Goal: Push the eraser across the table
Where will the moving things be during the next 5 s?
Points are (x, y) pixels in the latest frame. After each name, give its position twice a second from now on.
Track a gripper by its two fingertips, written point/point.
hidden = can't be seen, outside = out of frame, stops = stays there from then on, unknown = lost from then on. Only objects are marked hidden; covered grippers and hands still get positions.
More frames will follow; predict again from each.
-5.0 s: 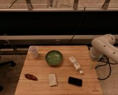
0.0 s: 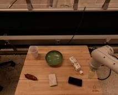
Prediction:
robot's right gripper: (89, 79)/(88, 65) (88, 79)/(88, 65) (87, 79)/(87, 65) (86, 79)/(87, 66) (86, 79)/(87, 66) (85, 79)/(86, 66) (84, 79)/(86, 66) (84, 79)/(86, 66) (83, 79)/(85, 66) (83, 79)/(85, 66) (82, 79)/(85, 66)

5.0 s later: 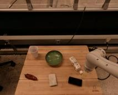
robot's right gripper: (82, 79)/(85, 66) (82, 79)/(84, 66) (82, 78)/(84, 66) (81, 78)/(84, 66) (81, 78)/(83, 66) (80, 78)/(83, 66) (80, 78)/(83, 66) (79, 78)/(83, 66) (79, 78)/(83, 67) (78, 77)/(82, 67) (83, 77)/(84, 73)

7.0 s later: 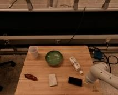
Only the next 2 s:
black eraser: (75, 82) (75, 81) (73, 81) (73, 80) (72, 80)
robot's right gripper: (84, 84)/(84, 84) (82, 85)/(82, 84) (81, 84)/(81, 83) (80, 83)/(80, 82) (79, 82)/(79, 82)

